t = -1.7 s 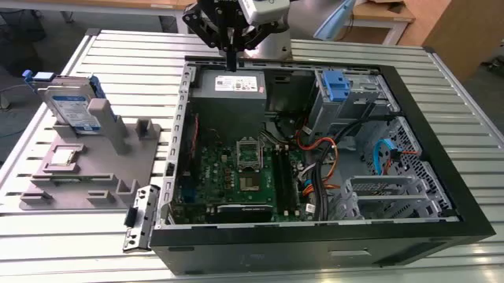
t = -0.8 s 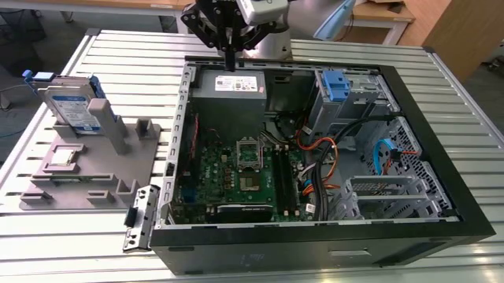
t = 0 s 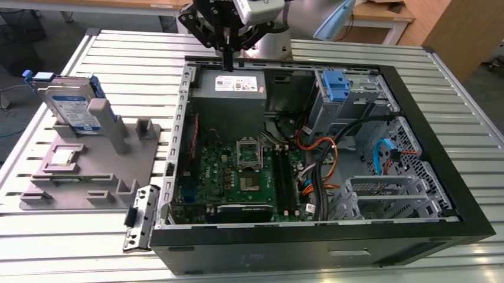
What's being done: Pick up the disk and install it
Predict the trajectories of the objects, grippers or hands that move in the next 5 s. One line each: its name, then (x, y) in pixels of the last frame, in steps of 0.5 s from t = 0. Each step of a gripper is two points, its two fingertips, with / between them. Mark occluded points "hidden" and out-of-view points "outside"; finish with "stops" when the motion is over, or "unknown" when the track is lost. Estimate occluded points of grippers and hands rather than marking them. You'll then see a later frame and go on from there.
gripper: (229, 70)/(229, 70) (228, 70)/(227, 70) (226, 70)/(225, 70) (224, 70)/(224, 70) (222, 70)/(221, 70) (218, 70)/(217, 70) (214, 70)/(214, 70) (210, 70)/(210, 70) (208, 70)/(208, 70) (205, 69)/(205, 69) (202, 69)/(202, 69)

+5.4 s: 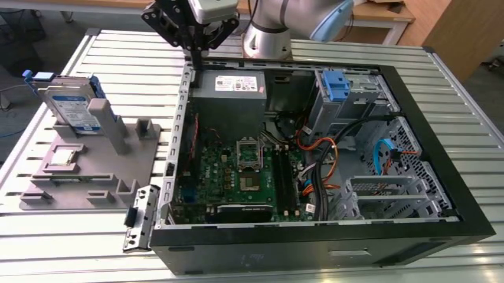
gripper: (200, 69)/(200, 69) (198, 69)/(198, 69) (195, 70)/(195, 70) (192, 70)/(192, 70) (191, 70)/(191, 70) (190, 70)/(189, 70) stops

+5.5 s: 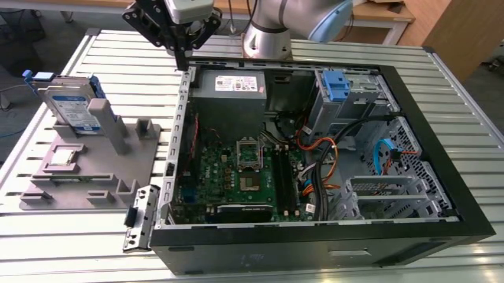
gripper: (185, 70)/(185, 70) (181, 70)/(181, 70) (175, 70)/(174, 70) (169, 70)/(168, 70) (167, 70)/(167, 70) (167, 70)/(167, 70) (167, 70)/(166, 70) (163, 70)/(162, 70) (161, 70)/(161, 70) stops

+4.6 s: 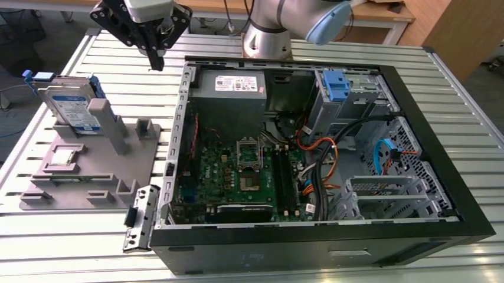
gripper: (160, 70)/(160, 70) (158, 70)/(158, 69) (157, 69)/(157, 69) (155, 69)/(155, 69) (155, 69)/(154, 69) (153, 69)/(152, 69) (147, 70)/(147, 70) (138, 70)/(138, 70) (131, 70)/(130, 70) (126, 70)/(125, 70) (125, 70)/(124, 70)

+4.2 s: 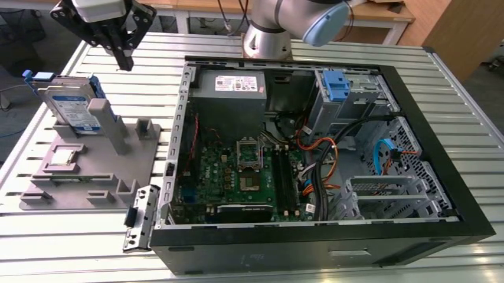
gripper: (129, 70)/(128, 70) (125, 70)/(125, 70) (125, 70)/(124, 70) (125, 70)/(124, 70) (122, 70)/(121, 70) (113, 71)/(112, 71) (101, 71)/(100, 71) (90, 72)/(89, 72) (77, 73)/(76, 73) (66, 74)/(66, 74) (64, 76)/(64, 76)

